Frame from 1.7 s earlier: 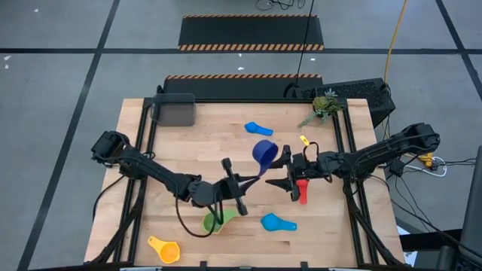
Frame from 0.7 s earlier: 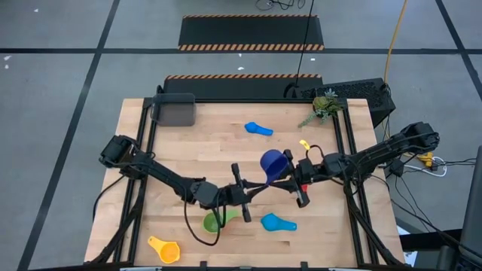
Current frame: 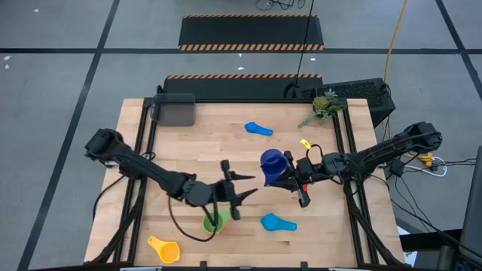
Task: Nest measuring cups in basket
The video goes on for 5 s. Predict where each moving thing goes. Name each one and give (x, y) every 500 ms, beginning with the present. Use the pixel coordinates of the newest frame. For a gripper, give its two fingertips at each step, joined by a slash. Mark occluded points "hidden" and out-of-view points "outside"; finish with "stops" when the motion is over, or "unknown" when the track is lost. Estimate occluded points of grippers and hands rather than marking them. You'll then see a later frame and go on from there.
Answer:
dark blue measuring cup: (273, 165) (273, 177) (272, 190) (279, 204) (284, 216) (279, 221) (275, 225) (274, 227) stops
robot's left gripper: (255, 177)/(257, 189) (242, 185)/(242, 197) (244, 188)/(244, 198) (249, 196)/(247, 204) (254, 203)/(250, 211) (257, 211)/(253, 215) (257, 227)/(254, 228) (259, 226)/(256, 227) (261, 225)/(259, 226) stops
robot's right gripper: (269, 183)/(269, 183) (274, 197)/(274, 197) (281, 207)/(281, 207) (292, 219)/(292, 219) (299, 228)/(299, 228) (297, 232)/(297, 232) (290, 234)/(290, 234) (292, 239)/(292, 239) stops

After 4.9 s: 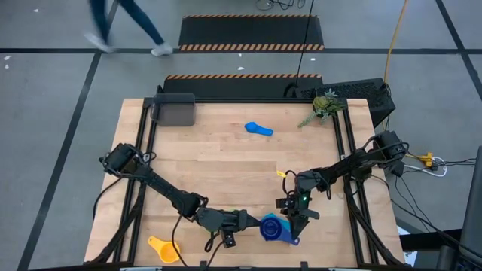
dark blue measuring cup: (276, 230) (275, 231) (274, 232) (272, 235) (269, 232) (261, 229) (245, 219) (238, 208) (239, 206) (240, 200) (240, 199)
robot's left gripper: (262, 225)/(261, 225) (261, 225)/(261, 225) (260, 226)/(260, 226) (258, 231)/(258, 231) (256, 227)/(256, 227) (246, 227)/(246, 227) (228, 222)/(228, 222) (223, 211)/(223, 211) (223, 209)/(223, 209) (226, 204)/(226, 204) (226, 204)/(226, 204)
robot's right gripper: (292, 240)/(292, 240) (291, 240)/(291, 240) (287, 237)/(283, 236) (282, 233)/(278, 231) (277, 225)/(273, 223) (270, 204)/(263, 198) (275, 184)/(271, 171) (270, 194)/(268, 182) (265, 196)/(265, 185) (260, 197)/(260, 187) (259, 192)/(259, 188)

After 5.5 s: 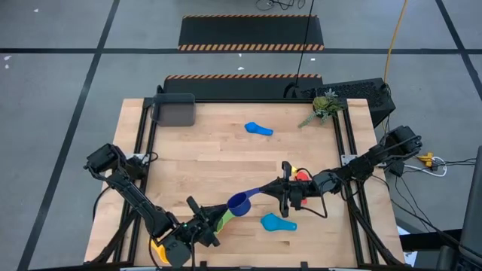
dark blue measuring cup: (242, 202) (245, 198) (247, 197) (249, 197) (249, 196) (249, 197) (249, 197) (248, 195) (233, 196) (219, 196) (218, 181)
green measuring cup: (218, 221) (218, 221) (218, 221) (218, 221) (218, 219) (217, 210) (216, 201) (216, 196) stops
robot's left gripper: (227, 204)/(229, 207) (215, 209)/(223, 221) (224, 245)/(224, 253) (225, 250)/(225, 251) (225, 236)/(225, 237) (219, 227)/(219, 227) (216, 207)/(216, 207) (215, 208)/(215, 208) (205, 205)/(205, 205) (194, 181)/(194, 181) (189, 172)/(189, 173)
robot's right gripper: (259, 191)/(259, 190) (264, 188)/(264, 188) (270, 187)/(270, 187) (270, 187)/(270, 187) (270, 187)/(270, 187) (270, 188)/(270, 188) (270, 188)/(270, 188) (268, 184)/(268, 184) (255, 187)/(255, 187) (235, 195)/(235, 195) (233, 186)/(233, 186)

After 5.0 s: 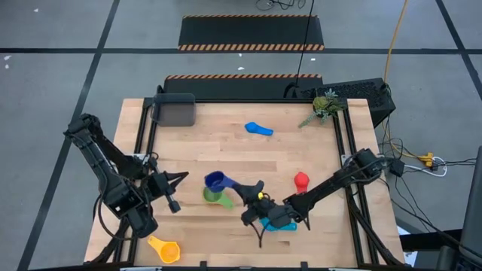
dark blue measuring cup: (218, 181) (215, 189) (215, 185) (214, 188) (214, 190) stops
robot's right gripper: (233, 186)/(233, 186) (227, 194)/(227, 194) (228, 190)/(228, 190) (228, 193)/(228, 193) (228, 194)/(228, 194) (227, 194)/(227, 194) (225, 195)/(225, 195) (226, 192)/(226, 192) (227, 193)/(227, 192) (227, 194)/(227, 192) (225, 201)/(225, 197)

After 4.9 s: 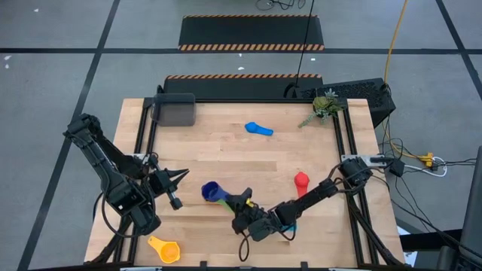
robot's left gripper: (189, 169)/(190, 171) (189, 170)/(190, 171) (189, 170)/(190, 171) (189, 170)/(190, 171) (189, 170)/(190, 171) (189, 170)/(190, 171) (189, 169)/(190, 171) (190, 167)/(191, 169) (190, 168)/(191, 170) (200, 190)/(201, 192) (193, 226)/(193, 240)
robot's right gripper: (225, 200)/(225, 196) (224, 205)/(224, 200) (227, 198)/(227, 193) (233, 197)/(234, 191) (233, 200)/(233, 194) (231, 202)/(231, 197) (234, 197)/(235, 193) (233, 200)/(233, 198) (233, 202)/(233, 200) (242, 203)/(242, 201) (247, 210)/(246, 208)

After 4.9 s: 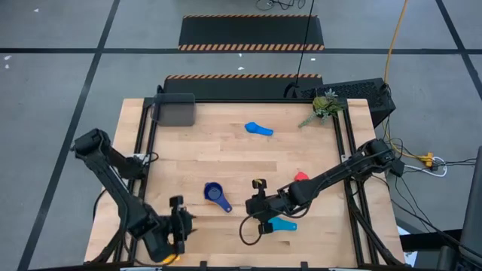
yellow measuring cup: (166, 250) (166, 250) (166, 250) (166, 250) (166, 250) (166, 250) (166, 250) (167, 250) (171, 247) (180, 237) (193, 216)
robot's left gripper: (197, 218)/(197, 229) (170, 245)/(170, 261) (159, 246)/(159, 262) (154, 240)/(152, 259) (146, 238)/(144, 255) (152, 236)/(150, 252) (158, 233)/(154, 249) (163, 232)/(159, 248) (167, 236)/(164, 245) (170, 234)/(169, 241) (187, 214)/(189, 222)
robot's right gripper: (246, 209)/(246, 207) (247, 210)/(247, 207) (247, 210)/(247, 207) (247, 210)/(247, 207) (247, 209)/(247, 207) (247, 210)/(247, 207) (246, 209)/(246, 206) (245, 209)/(245, 207) (245, 209)/(245, 207) (245, 209)/(245, 207) (239, 203)/(239, 200)

